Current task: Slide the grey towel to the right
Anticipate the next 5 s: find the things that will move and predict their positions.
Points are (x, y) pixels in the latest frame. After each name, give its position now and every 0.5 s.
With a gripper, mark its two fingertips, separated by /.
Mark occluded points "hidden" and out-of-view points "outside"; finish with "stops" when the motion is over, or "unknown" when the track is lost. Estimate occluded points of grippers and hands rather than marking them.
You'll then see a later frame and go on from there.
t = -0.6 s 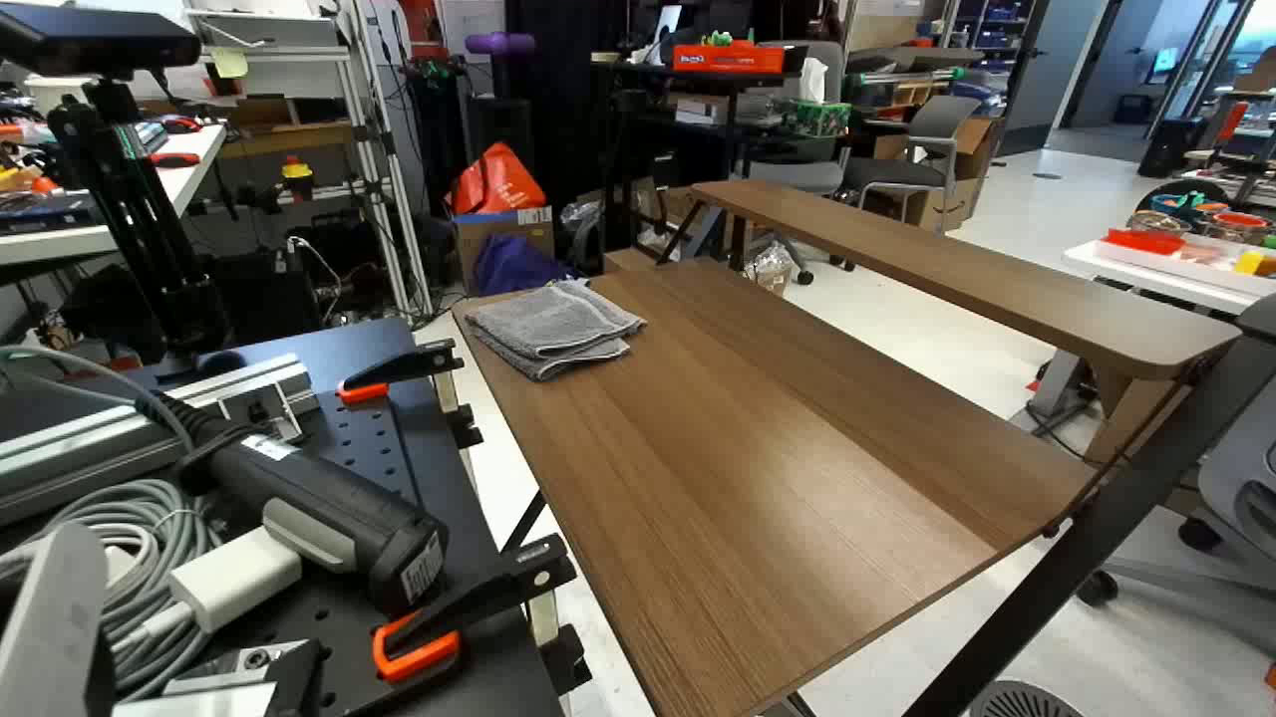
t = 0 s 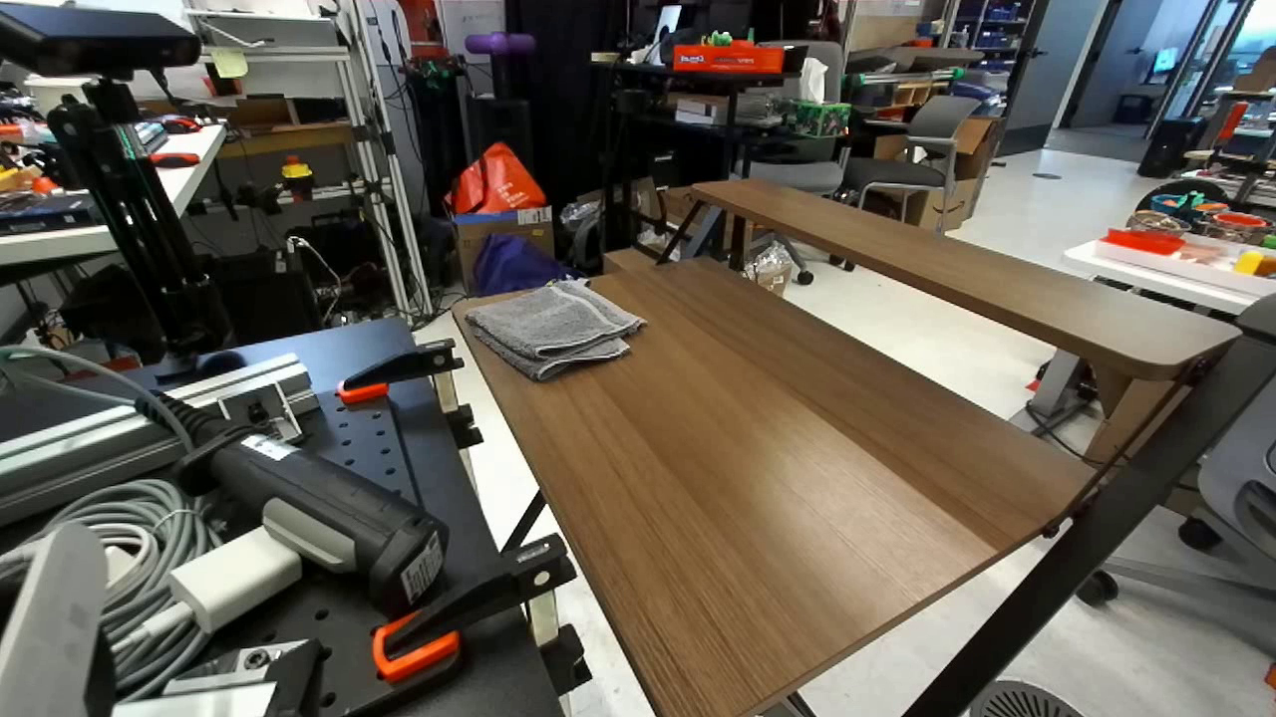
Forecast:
grey folded towel: (552, 329) (552, 329) (552, 329) (552, 329) (552, 329) (552, 329) (552, 329) (553, 329) (572, 335) (622, 356) (686, 391)
robot gripper: outside outside outside (558, 118)/(624, 119) (569, 235)/(643, 242) (559, 266)/(630, 274) (549, 296)/(618, 307) (544, 319)/(611, 331) (563, 329)/(632, 341) (611, 347)/(684, 364) (670, 379)/(747, 412)

